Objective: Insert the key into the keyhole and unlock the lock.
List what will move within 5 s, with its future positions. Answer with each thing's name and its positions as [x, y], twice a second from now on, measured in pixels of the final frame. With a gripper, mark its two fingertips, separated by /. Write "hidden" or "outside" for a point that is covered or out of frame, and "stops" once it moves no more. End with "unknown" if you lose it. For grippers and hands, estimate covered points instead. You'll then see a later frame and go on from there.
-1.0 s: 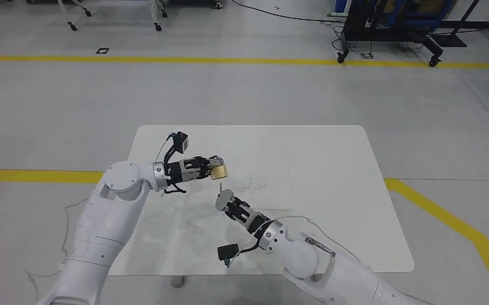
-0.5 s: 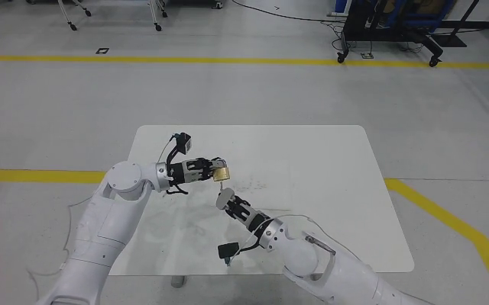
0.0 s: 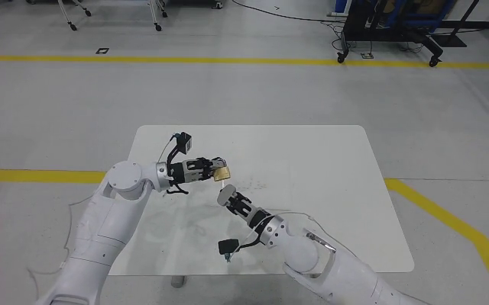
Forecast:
brass padlock: [221, 170] [223, 171] [222, 169] [221, 162] [219, 158] [218, 156] [219, 157] [221, 156] [222, 156] [228, 166] [234, 175]
small metal key: [223, 185] [226, 183] [226, 178] [225, 170] [224, 166] [223, 165] [224, 165] [227, 165] [229, 165] [234, 175] [238, 184]
robot's left gripper: [227, 164]/[227, 164] [230, 166]/[230, 166] [228, 162]/[228, 162] [225, 159]/[225, 159] [223, 149]/[223, 149] [224, 150]/[224, 149] [225, 151]/[225, 151] [226, 151]/[226, 151] [226, 151]/[226, 151] [240, 165]/[240, 165] [242, 175]/[242, 174]
robot's right gripper: [221, 190]/[221, 190] [223, 187]/[223, 187] [228, 186]/[222, 178] [233, 193]/[224, 175] [220, 188]/[237, 163] [221, 172]/[227, 162] [221, 168]/[224, 164] [226, 163]/[226, 162] [223, 173]/[235, 156] [259, 179]/[292, 148] [258, 179]/[291, 148]

